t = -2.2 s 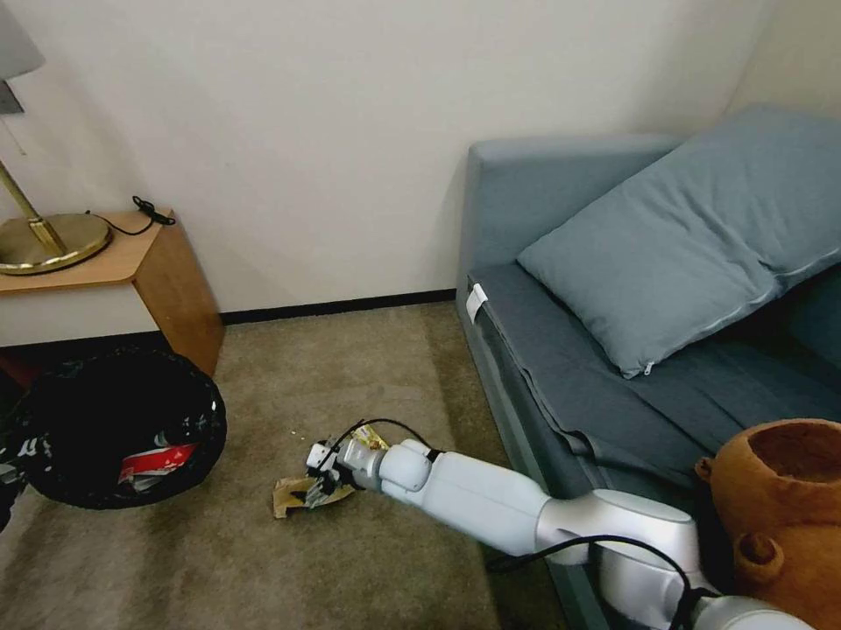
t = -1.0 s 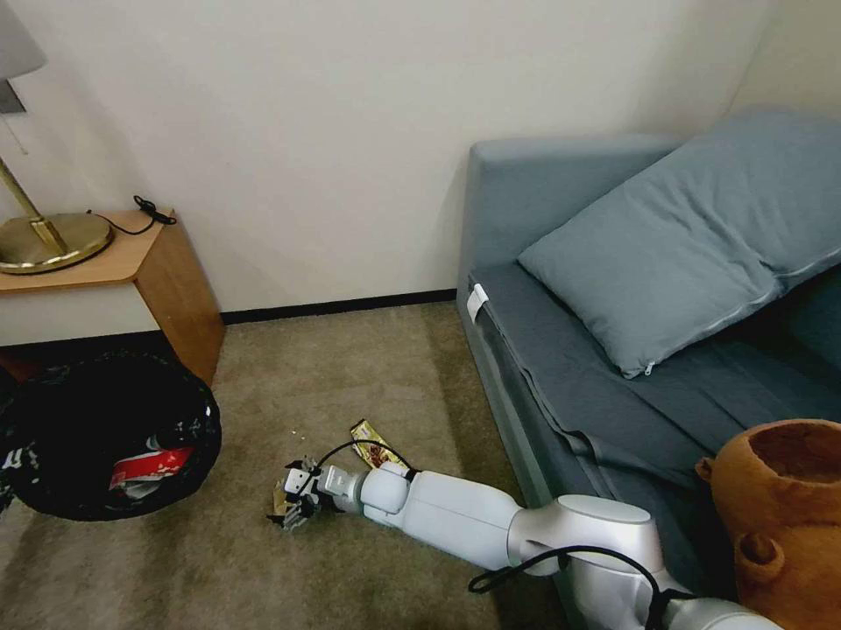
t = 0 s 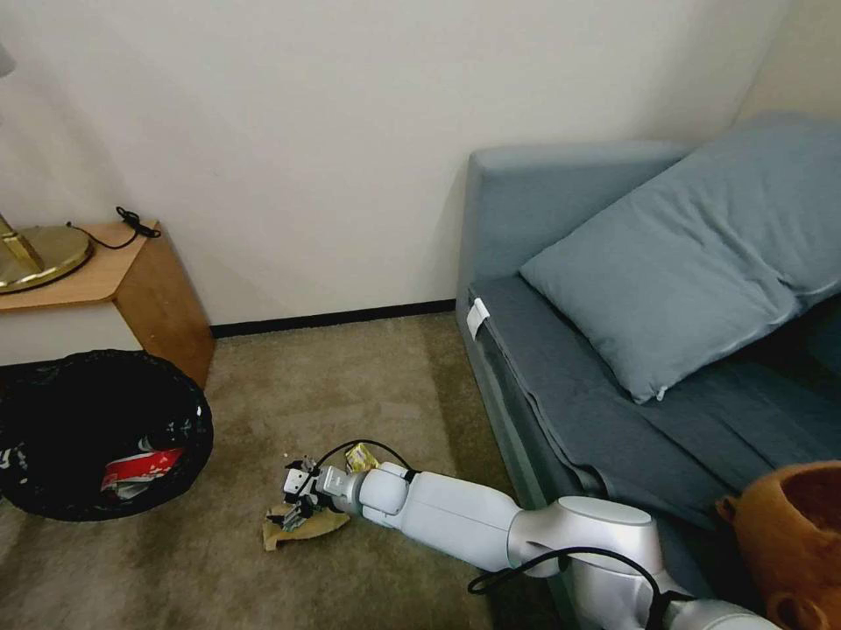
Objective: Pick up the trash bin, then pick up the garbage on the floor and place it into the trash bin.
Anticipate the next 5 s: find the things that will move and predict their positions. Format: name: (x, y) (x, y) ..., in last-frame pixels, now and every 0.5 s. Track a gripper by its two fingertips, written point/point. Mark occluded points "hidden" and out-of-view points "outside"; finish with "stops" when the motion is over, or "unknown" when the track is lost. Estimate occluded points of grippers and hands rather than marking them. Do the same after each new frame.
trash bin with black liner: (100, 434) (98, 437) (98, 439) (102, 443) (99, 445) (98, 446) (92, 450) (92, 450) (113, 441) (127, 434) (152, 430)
brown paper scrap: (305, 524) (303, 532) (302, 539) (302, 539) (298, 536) (286, 539) (260, 507) (252, 413) (196, 339) (198, 362) (190, 371)
robot's left gripper: (22, 437)/(25, 435) (17, 439)/(21, 437) (18, 442)/(21, 441) (23, 444)/(26, 443) (17, 446)/(21, 445) (18, 447)/(21, 446) (1, 453)/(4, 452) (2, 455)/(5, 454) (39, 441)/(42, 440) (57, 432)/(60, 431) (82, 426)/(85, 425)
robot's right gripper: (287, 469)/(268, 519) (276, 499)/(265, 554) (316, 508)/(310, 559) (332, 511)/(325, 554) (321, 522)/(319, 540) (314, 531)/(314, 532) (284, 490)/(284, 491) (279, 389)/(279, 389) (243, 314)/(243, 314) (238, 349)/(238, 350) (226, 358)/(226, 358)

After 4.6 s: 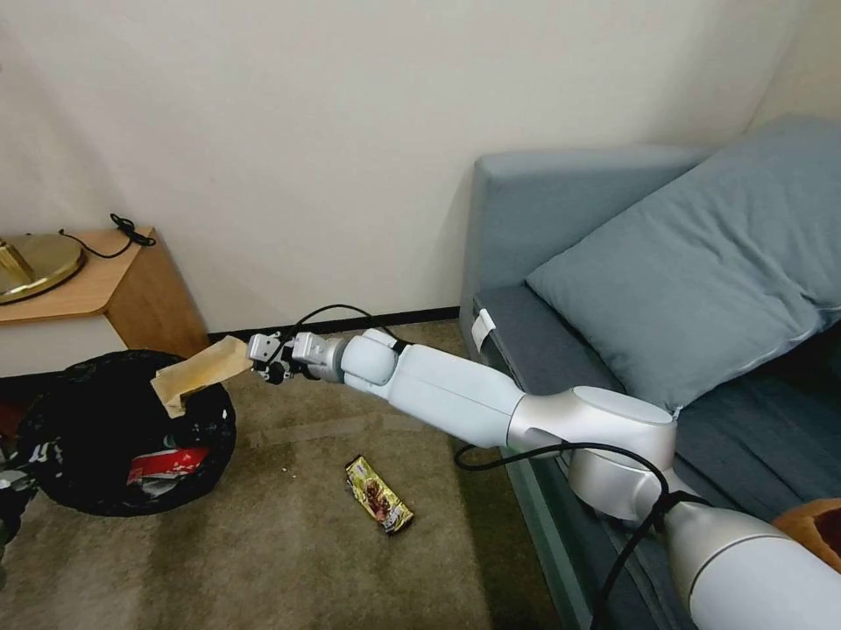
trash bin with black liner: (129, 433) (158, 429) (167, 428) (150, 432) (118, 451) (120, 482) (109, 494) (108, 497) (110, 502) stops
brown paper scrap: (204, 370) (187, 371) (180, 427) (158, 467) (126, 489) (128, 518) (117, 530) (117, 533) (118, 537) (115, 541) (111, 539)
robot's left gripper: (62, 430)/(65, 429) (90, 423)/(93, 422) (117, 420)/(119, 419) (84, 431)/(87, 430) (43, 452)/(46, 450) (53, 485)/(56, 483) (40, 496)/(43, 494) (41, 505)/(44, 504) (49, 502)/(52, 501) (39, 506)/(41, 505) (35, 507)/(37, 506)
robot's right gripper: (235, 359)/(235, 360) (223, 357)/(222, 357) (212, 362)/(209, 374) (207, 342)/(193, 386) (300, 372)/(264, 407) (355, 427)/(319, 454) (380, 444)/(345, 471) (385, 454)/(350, 481) (366, 474)/(332, 506) (369, 482)/(336, 514) (359, 494)/(342, 511)

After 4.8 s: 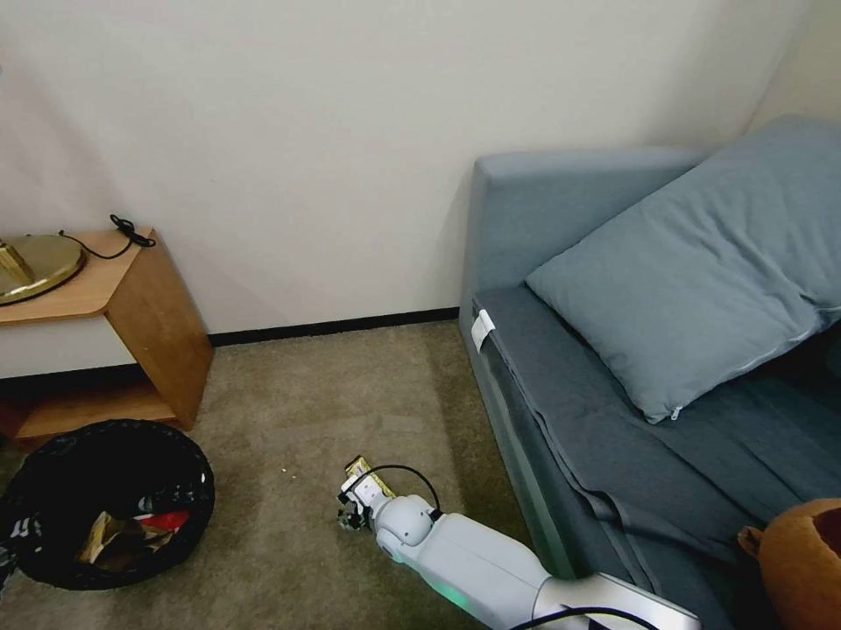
trash bin with black liner: (106, 504) (103, 503) (100, 503) (95, 508) (93, 512) stops
brown paper scrap: (113, 539) (108, 539) (103, 538) (94, 544) (89, 548) stops
robot's left gripper: (38, 506)/(41, 505) (29, 507)/(31, 506) (25, 506)/(28, 505) (12, 513)/(15, 512) (8, 519)/(11, 518) (12, 515)/(14, 514) (9, 518)/(12, 517) (10, 516)/(12, 515) (7, 519)/(9, 518) (5, 517)/(8, 516) outside
robot's right gripper: (363, 490)/(339, 513) (355, 501)/(350, 506) (353, 502)/(353, 503) (354, 487)/(354, 488) (362, 480)/(359, 483) (375, 469)/(354, 489) (381, 471)/(350, 502) (382, 479)/(352, 510) (375, 487)/(352, 511) (369, 498)/(357, 510) (366, 499)/(365, 500)

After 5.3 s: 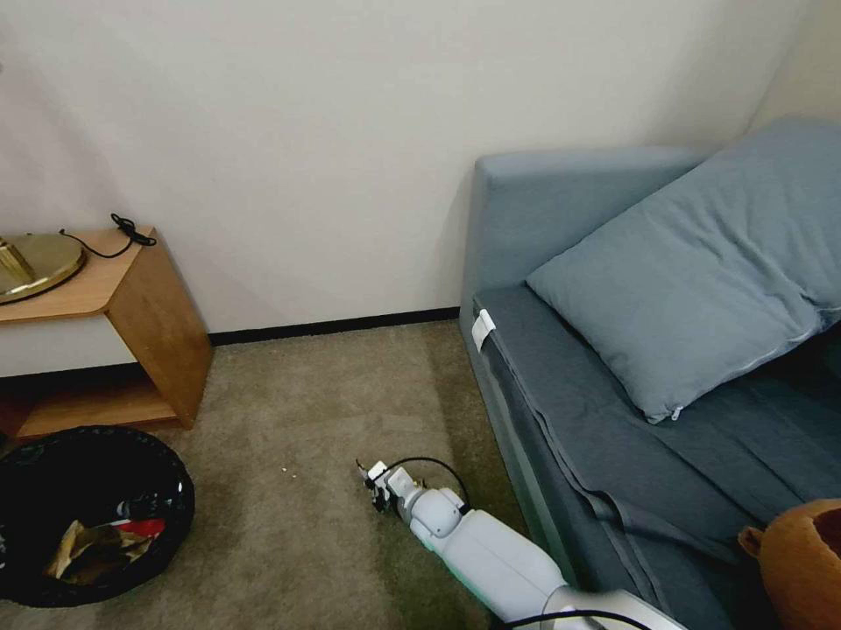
trash bin with black liner: (92, 516) (101, 504) (131, 486) (146, 464) (164, 457) (180, 457) (179, 458) (154, 465) (117, 479) (109, 482) (107, 480)
brown paper scrap: (85, 551) (105, 541) (141, 520) (154, 498) (173, 490) (188, 488) (187, 491) (167, 499) (137, 513) (126, 515) (114, 509)
yellow snack wrapper: (389, 484) (376, 421) (284, 337) (209, 373) (201, 413) (200, 444) (218, 476) (203, 478) (170, 481) (159, 484) hidden
robot's left gripper: (4, 517)/(7, 516) (27, 507)/(30, 505) (68, 483)/(70, 482) (80, 460)/(82, 459) (106, 455)/(108, 454) (122, 453)/(124, 453) (120, 456)/(122, 455) (88, 466)/(90, 465) (53, 506)/(54, 504) (39, 518)/(49, 508) (1, 527)/(43, 490)
robot's right gripper: (372, 481)/(372, 481) (358, 423)/(358, 423) (265, 340)/(265, 341) (194, 371)/(194, 371) (187, 420)/(187, 420) (192, 442)/(189, 447) (185, 424)/(165, 462) (220, 336)/(179, 383) (268, 303)/(226, 338) (278, 316)/(238, 351) (276, 322)/(235, 357)

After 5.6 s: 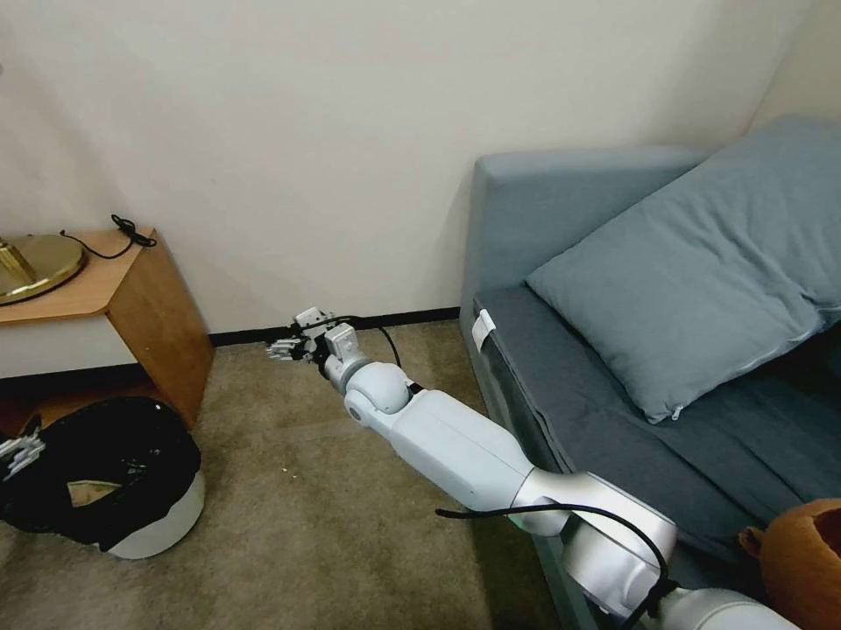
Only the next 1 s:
robot's left gripper: outside/(39, 416) (1, 425)/(82, 407) (25, 427)/(103, 411)
robot's right gripper: (315, 313)/(269, 335) (368, 322)/(323, 336) (379, 333)/(333, 347)

